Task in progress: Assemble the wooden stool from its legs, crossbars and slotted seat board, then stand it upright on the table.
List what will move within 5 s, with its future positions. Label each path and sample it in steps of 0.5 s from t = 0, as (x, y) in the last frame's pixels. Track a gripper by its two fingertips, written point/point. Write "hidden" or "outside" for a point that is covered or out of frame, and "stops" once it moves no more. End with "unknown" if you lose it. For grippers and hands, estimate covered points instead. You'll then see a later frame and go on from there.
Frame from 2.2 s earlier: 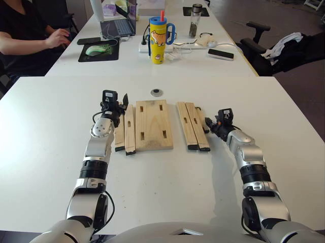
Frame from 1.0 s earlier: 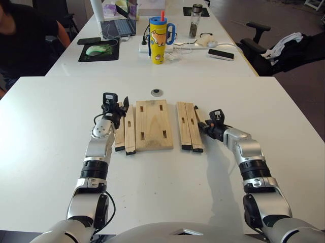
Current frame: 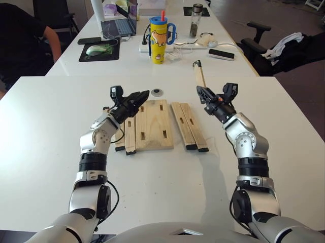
short wooden crossbar: (200, 81) (185, 96) (178, 104) (177, 106) (176, 104) (139, 99) (124, 106) (117, 117) (119, 116) (121, 115) (122, 114)
left gripper: (142, 92)/(149, 90) (161, 83)/(164, 83) (168, 88)/(171, 87) (170, 86)/(171, 85) (168, 83)/(170, 82) (127, 82)/(131, 83) (111, 93)/(115, 94) (103, 106)/(107, 108) (109, 105)/(113, 106) (115, 104)/(119, 104) (118, 105)/(124, 105)
right gripper: (197, 87)/(203, 87) (183, 102)/(187, 102) (177, 111)/(181, 110) (175, 113)/(179, 112) (179, 110)/(183, 110) (193, 121)/(196, 121) (196, 123)/(198, 123) (195, 121)/(197, 121) (192, 123)/(194, 123) (190, 124)/(192, 124) (188, 125)/(190, 124)

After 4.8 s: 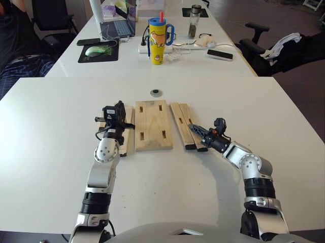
left gripper: (119, 103)/(123, 103) (117, 108)/(125, 108) (110, 57)/(123, 57) (120, 43)/(124, 43) (126, 81)/(129, 81) (125, 79)/(129, 79) (125, 78)/(128, 77) (112, 43)/(117, 42) (114, 94)/(129, 98) (115, 108)/(130, 109) (121, 108)/(128, 108)
right gripper: (188, 125)/(190, 125) (187, 125)/(189, 124) (185, 125)/(187, 124) (184, 124)/(186, 123) (183, 123)/(185, 123) (182, 123)/(185, 122) (182, 122)/(184, 122) (180, 120)/(183, 120) (186, 113)/(189, 112) (184, 114)/(187, 113) (182, 114)/(185, 114)

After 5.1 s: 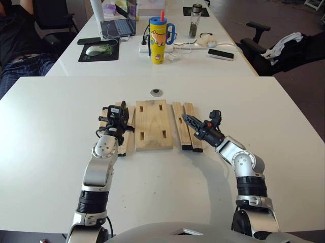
short wooden crossbar: (125, 114) (122, 92) (142, 61) (160, 60) (171, 73) (177, 80) (176, 80) (194, 77) (206, 71) (186, 80) (166, 102)
slotted wooden leg: (126, 131) (125, 108) (157, 82) (180, 83) (189, 97) (195, 105) (193, 105) (211, 101) (224, 93) (206, 97) (188, 111)
left gripper: (122, 107)/(127, 107) (118, 84)/(123, 84) (136, 49)/(141, 50) (153, 47)/(158, 47) (165, 59)/(169, 58) (170, 65)/(175, 65) (167, 61)/(172, 63) (159, 76)/(164, 78) (156, 108)/(160, 116) (159, 133)/(161, 150) (155, 134)/(156, 151)
right gripper: (182, 114)/(184, 114) (183, 110)/(185, 110) (200, 91)/(199, 94) (212, 81)/(205, 87) (215, 78)/(204, 86) (217, 78)/(204, 85) (214, 81)/(206, 85) (232, 79)/(225, 83) (244, 74)/(239, 77) (219, 80)/(217, 79) (194, 98)/(195, 91)

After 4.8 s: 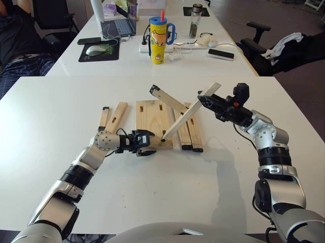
short wooden crossbar: (169, 100) (161, 104) (155, 109) (152, 115) (153, 114) (152, 115) (151, 113) (151, 114) (153, 119) (149, 122) (147, 125)
slotted wooden leg: (190, 112) (185, 110) (181, 110) (178, 114) (177, 114) (176, 115) (175, 112) (175, 112) (175, 112) (174, 112) (173, 116)
left gripper: (155, 134)/(156, 151) (155, 134)/(155, 150) (155, 133)/(155, 150) (157, 135)/(158, 151) (159, 132)/(162, 148) (158, 131)/(162, 146) (157, 129)/(162, 144) (157, 129)/(161, 143) (157, 129)/(162, 143) (156, 129)/(161, 144) (157, 133)/(161, 148)
right gripper: (198, 97)/(199, 92) (188, 99)/(189, 91) (181, 104)/(180, 93) (176, 110)/(176, 99) (174, 112)/(176, 101) (177, 122)/(181, 110) (193, 123)/(198, 112) outside (178, 43)/(181, 43) (209, 60)/(212, 59) (208, 94)/(211, 93)

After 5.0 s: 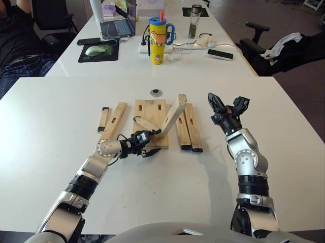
short wooden crossbar: (147, 125) (149, 125) (148, 125) (149, 125) (149, 125) (147, 126) (140, 126) (133, 129) (128, 134) (134, 135) (139, 135)
left gripper: (157, 133)/(161, 148) (146, 135)/(153, 152) (152, 111)/(150, 131) (148, 110)/(141, 127) (146, 117)/(140, 127) (144, 122)/(141, 127) (136, 124)/(135, 129) (128, 127)/(128, 133) (121, 132)/(121, 139) (126, 132)/(126, 138) (131, 131)/(132, 137)
right gripper: (208, 94)/(211, 93) (204, 104)/(207, 103) (204, 107)/(206, 106) (199, 107)/(202, 106) (196, 107)/(199, 107) (194, 107)/(197, 107) (199, 107)/(202, 106) (205, 120)/(208, 119) (205, 146)/(208, 145) (183, 139)/(186, 138) (160, 132)/(163, 131)

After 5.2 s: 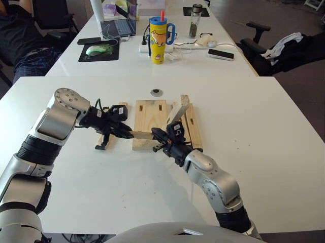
short wooden crossbar: (142, 135) (137, 124) (147, 123) (149, 120) (151, 124) (152, 123) (150, 123) (147, 122) stops
left gripper: (133, 131)/(134, 137) (127, 121)/(130, 128) (137, 119)/(140, 126) (140, 117)/(142, 123) (143, 119)/(144, 126) (145, 119)/(147, 125) (147, 116)/(149, 124) (150, 111)/(150, 121) (133, 88)/(135, 93) (120, 69)/(125, 73) (119, 63)/(130, 73)
right gripper: (151, 129)/(154, 128) (181, 146)/(184, 145) (187, 119)/(190, 118) (179, 118)/(182, 116) (177, 118)/(180, 116) (176, 118)/(179, 117) (174, 118)/(177, 116) (173, 116)/(176, 114) (183, 117)/(186, 115) (187, 122)/(190, 120) (179, 131)/(182, 130)

